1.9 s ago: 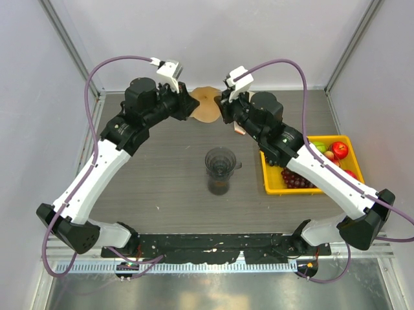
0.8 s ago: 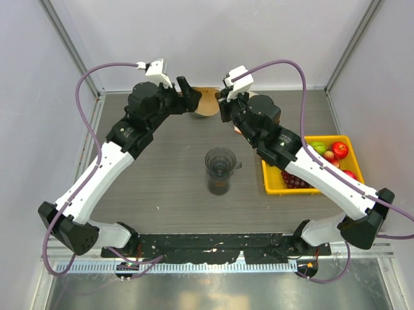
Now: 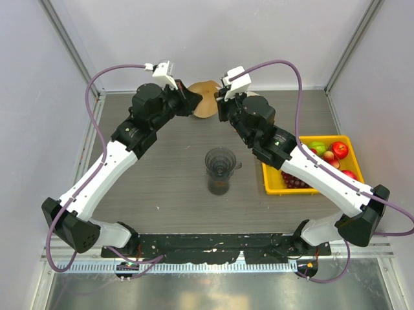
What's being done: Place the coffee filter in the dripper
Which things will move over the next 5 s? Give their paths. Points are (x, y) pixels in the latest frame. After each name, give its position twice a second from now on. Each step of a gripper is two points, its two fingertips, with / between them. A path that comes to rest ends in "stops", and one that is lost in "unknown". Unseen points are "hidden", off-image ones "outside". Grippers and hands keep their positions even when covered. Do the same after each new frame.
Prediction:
brown paper coffee filter: (204, 99) (203, 101) (200, 99) (199, 98) (200, 96) (208, 96) (212, 96) (209, 96) (206, 96) (208, 96) (210, 98)
robot's left gripper: (201, 96)/(201, 96) (205, 98)/(205, 98) (199, 94)/(199, 94) (198, 92)/(198, 91) (198, 90)/(199, 90) (200, 92)/(205, 90) (185, 94)/(209, 96) (194, 90)/(207, 92) (206, 93)/(206, 93) (211, 94)/(211, 94) (206, 95)/(212, 96)
robot's right gripper: (216, 94)/(216, 94) (210, 96)/(210, 96) (209, 95)/(224, 90) (208, 94)/(222, 90) (209, 92)/(223, 89) (221, 88)/(221, 88) (221, 88)/(221, 88) (217, 90)/(218, 90) (214, 92)/(214, 92) stops

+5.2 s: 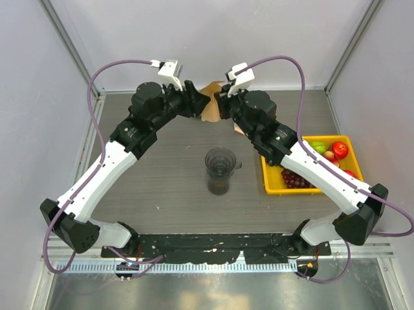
brown paper coffee filter: (212, 101) (215, 104) (214, 103) (220, 111) (231, 132) (229, 153) (225, 153) (221, 159) stops
robot's left gripper: (200, 95)/(210, 97) (197, 97)/(208, 99) (206, 102)/(206, 102) (196, 105)/(213, 108) (174, 102)/(189, 108) (169, 112)/(184, 112) (168, 115)/(182, 113) (167, 116)/(181, 114) (164, 118)/(179, 115) (164, 121)/(178, 118) (163, 121)/(177, 118)
robot's right gripper: (217, 94)/(217, 94) (221, 97)/(222, 96) (223, 98)/(223, 98) (227, 102)/(227, 102) (230, 124)/(230, 124) (226, 149)/(226, 149) (225, 148)/(226, 146) (225, 153)/(233, 141) (220, 162)/(222, 149) (214, 161)/(215, 153) (217, 167)/(218, 160)

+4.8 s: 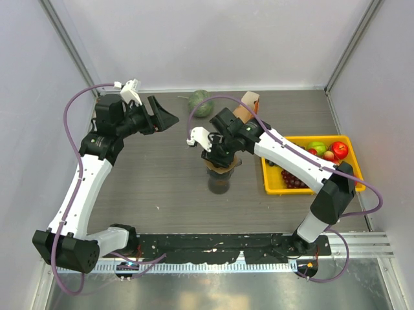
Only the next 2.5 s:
robot's left gripper: (163, 121)/(177, 118) (163, 121)/(177, 118) (164, 121)/(177, 118) (160, 120)/(176, 120) (153, 117)/(173, 121) (148, 140)/(168, 144)
robot's right gripper: (216, 166)/(217, 159) (217, 166)/(218, 159) (214, 158)/(216, 150) (220, 124)/(225, 115) (258, 119)/(267, 113) (264, 141)/(283, 134)

